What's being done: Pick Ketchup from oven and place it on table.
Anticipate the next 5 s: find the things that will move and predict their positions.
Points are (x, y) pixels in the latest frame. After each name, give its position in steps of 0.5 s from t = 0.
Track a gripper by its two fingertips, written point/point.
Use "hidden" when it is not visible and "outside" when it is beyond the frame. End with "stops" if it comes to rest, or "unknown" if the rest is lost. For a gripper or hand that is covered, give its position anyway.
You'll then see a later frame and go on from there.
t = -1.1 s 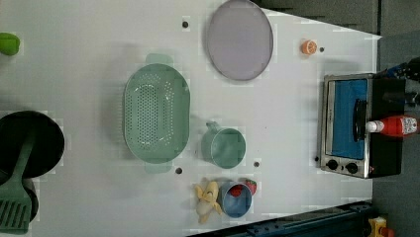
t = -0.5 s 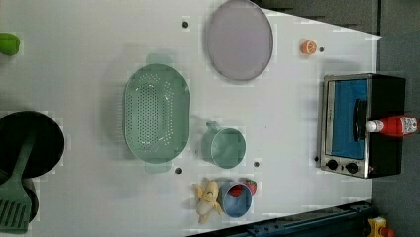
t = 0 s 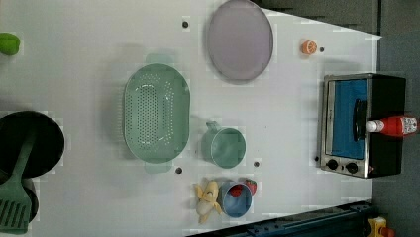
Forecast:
red ketchup bottle: (395, 126) (395, 126) (395, 126) (395, 126) (395, 126) (398, 125) (404, 122) hidden (362, 100) (323, 112) (270, 128)
black robot gripper: outside outside outside outside (404, 113)/(404, 143) (407, 116)/(406, 138) (415, 113)/(414, 134) outside (354, 84)/(373, 113) (316, 98)/(333, 122) (266, 118)/(280, 134)

